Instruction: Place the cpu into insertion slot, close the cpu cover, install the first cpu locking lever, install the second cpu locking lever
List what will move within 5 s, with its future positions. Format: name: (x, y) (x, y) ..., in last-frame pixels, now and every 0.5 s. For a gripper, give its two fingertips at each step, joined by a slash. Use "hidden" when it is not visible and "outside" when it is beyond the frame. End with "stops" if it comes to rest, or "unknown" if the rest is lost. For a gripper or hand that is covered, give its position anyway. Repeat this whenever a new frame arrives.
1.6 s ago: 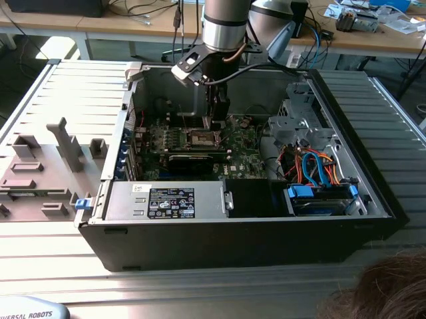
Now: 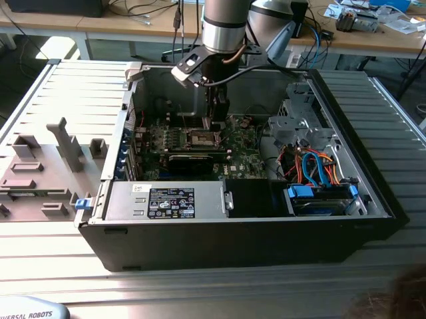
silver square CPU: (214, 125) (214, 125) (214, 126) (214, 127) (214, 127) (214, 128) (211, 128) (208, 129) (207, 131) (206, 132) (204, 134)
gripper: (215, 130)/(212, 119) (214, 131)/(212, 119) (214, 131)/(212, 120) (214, 132)/(212, 120) (214, 132)/(212, 121) (214, 132)/(212, 121) (213, 133)/(210, 121) (209, 133)/(207, 122) (207, 134)/(205, 122) (206, 136)/(204, 125) (205, 138)/(203, 127)

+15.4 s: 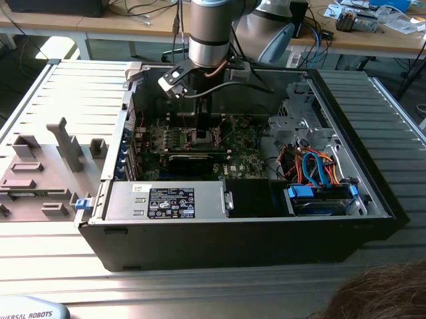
gripper: (202, 137)/(201, 124) (202, 134)/(201, 126) (202, 129)/(202, 129) (202, 128)/(202, 128) (202, 128)/(202, 128) (202, 127)/(202, 127) (202, 126)/(202, 126) (202, 125)/(202, 125) (202, 124)/(202, 124) stops

